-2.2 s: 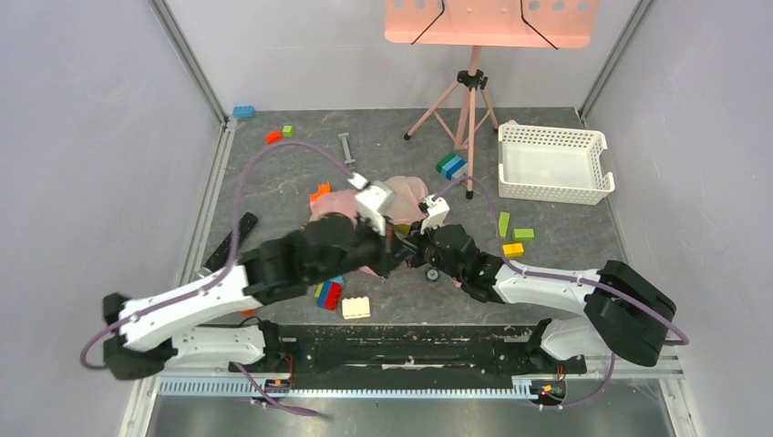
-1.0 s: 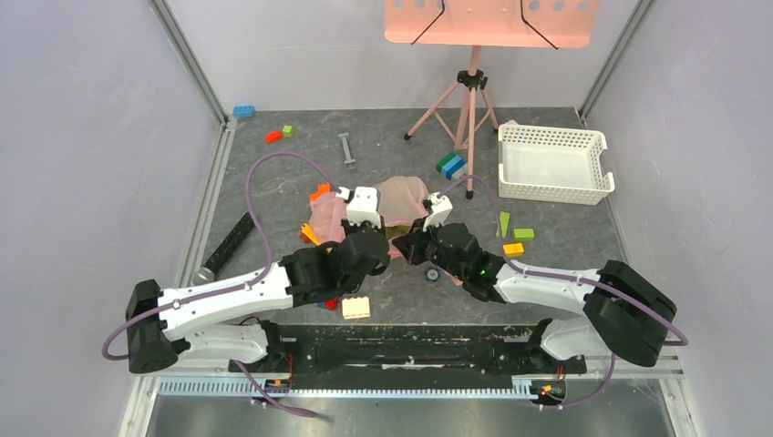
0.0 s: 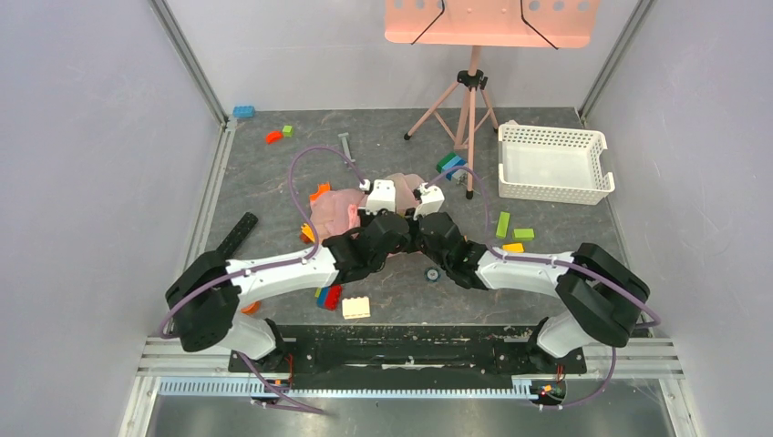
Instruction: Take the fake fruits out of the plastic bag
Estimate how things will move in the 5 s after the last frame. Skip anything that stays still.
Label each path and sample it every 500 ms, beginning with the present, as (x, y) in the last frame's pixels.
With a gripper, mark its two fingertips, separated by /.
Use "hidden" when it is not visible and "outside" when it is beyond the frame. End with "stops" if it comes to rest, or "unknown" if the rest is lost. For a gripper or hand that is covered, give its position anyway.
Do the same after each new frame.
pink plastic bag: (374, 212) (377, 211) (387, 210) (387, 211) (386, 211) (393, 211) (394, 211) (392, 220) stops
robot's left gripper: (384, 219)/(384, 219) (354, 222)/(354, 222) (338, 217)/(338, 217) (330, 216)/(330, 216) (350, 216)/(350, 216) (381, 224)/(381, 224) (383, 222)/(383, 222) (373, 209)/(373, 209) (356, 195)/(356, 195) (370, 211)/(370, 211) (378, 239)/(378, 239)
robot's right gripper: (393, 228)/(393, 228) (412, 215)/(412, 215) (441, 208)/(441, 208) (453, 204)/(453, 204) (395, 216)/(399, 213) (391, 210)/(393, 209) (392, 218)/(393, 218) (409, 252)/(410, 252) (416, 263)/(417, 263) (405, 248)/(407, 247) (388, 232)/(389, 231)

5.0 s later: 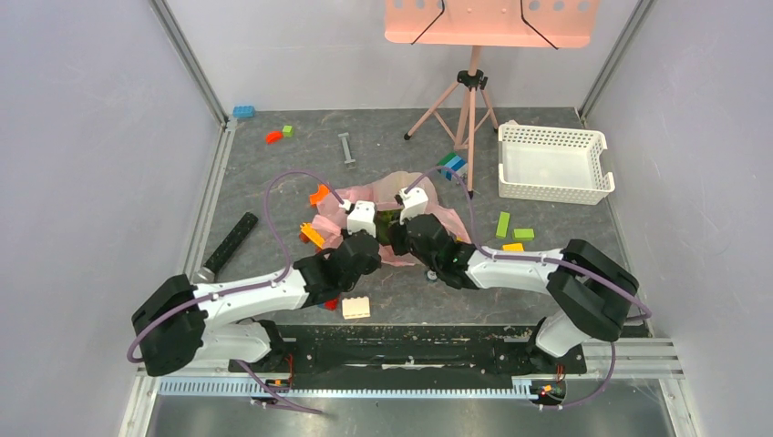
robot's left gripper: (376, 240)/(376, 240) (366, 242)/(366, 242) (360, 231)/(378, 234) (371, 224)/(381, 225) (389, 206)/(399, 208) (386, 219)/(393, 221) (388, 223)/(388, 223) stops
robot's right gripper: (386, 230)/(388, 229) (392, 211)/(399, 208) (391, 216)/(402, 211) (393, 211)/(401, 208) (400, 206)/(410, 201) (401, 207)/(412, 202) (417, 211)/(427, 207) (420, 221)/(442, 214) (406, 207)/(433, 200) (398, 200)/(426, 196) (396, 196)/(424, 192)

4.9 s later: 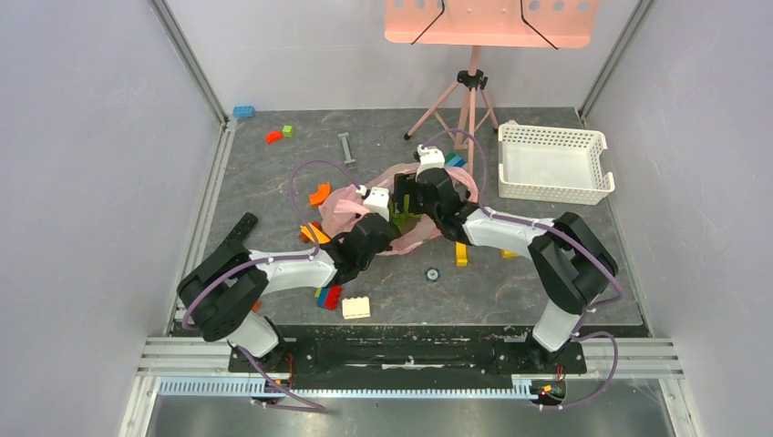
green apple: (408, 204) (407, 203) (407, 204) (410, 205) (414, 205) (417, 203) (417, 196) (442, 167) (497, 148) (525, 148) (521, 151)
robot's right gripper: (394, 196)/(423, 192) (400, 196)/(431, 190) (400, 200)/(431, 193) (404, 199)/(430, 193) (404, 200)/(429, 192) (403, 204)/(428, 194) (405, 204)/(430, 193) (413, 164)/(440, 157) (503, 133)/(531, 139) (517, 147)/(542, 157) (515, 141)/(539, 150)

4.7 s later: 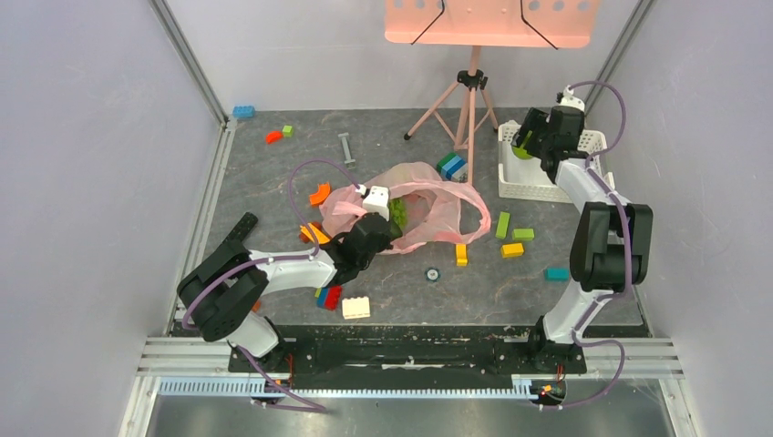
green apple: (523, 146) (521, 157) (521, 165) stops
robot's right gripper: (518, 137)/(542, 147) (513, 153)/(537, 161) (511, 159)/(539, 167) (520, 150)/(552, 159) (531, 159)/(556, 173) (539, 142)/(570, 153) (536, 140)/(564, 152) (542, 153)/(573, 167) (531, 150)/(561, 164) (510, 156)/(540, 165) (419, 179)/(451, 168)

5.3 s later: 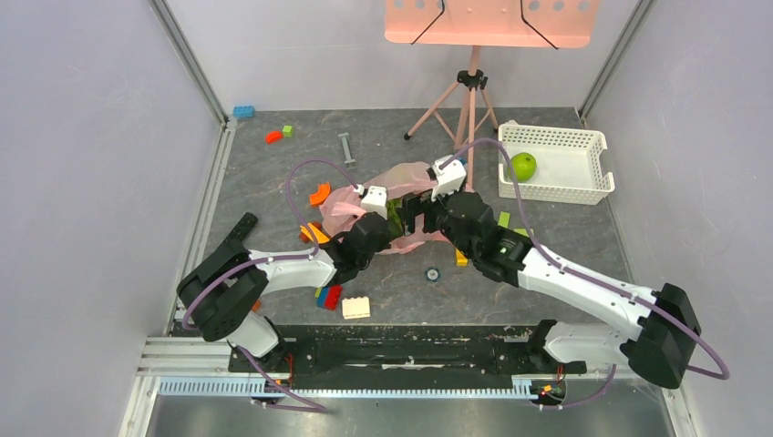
pink plastic bag: (403, 209) (403, 209) (401, 208) (397, 207) (393, 205) (390, 201) (388, 200) (387, 200) (391, 203) (397, 205) (399, 206)
green pear: hidden hidden hidden hidden hidden (396, 185) (396, 183) hidden hidden (415, 185) (452, 166)
robot's right gripper: (397, 207)/(431, 193) (395, 224)/(428, 213) (394, 210)/(427, 204) (387, 200)/(416, 195) (382, 189)/(411, 185) (386, 180)/(415, 177) (389, 179)/(419, 175) (394, 178)/(417, 175) (399, 187)/(421, 183) (395, 192)/(417, 187) (406, 189)/(428, 182)

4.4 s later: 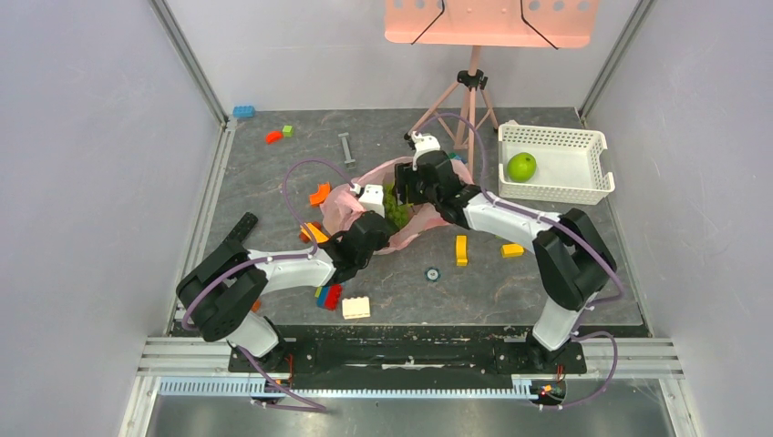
green pear: (408, 188) (445, 170) (482, 151) (534, 150) (559, 155) (562, 150) (562, 151) hidden hidden hidden (566, 161)
robot's right gripper: (396, 190)/(418, 185) (404, 190)/(425, 183) (438, 157)/(462, 153) (535, 143)/(558, 152) (559, 148)/(579, 161) (559, 139)/(580, 149) (557, 143)/(584, 153) (557, 140)/(587, 151) (543, 144)/(579, 158) (476, 172)/(509, 172) (403, 210)/(430, 202)

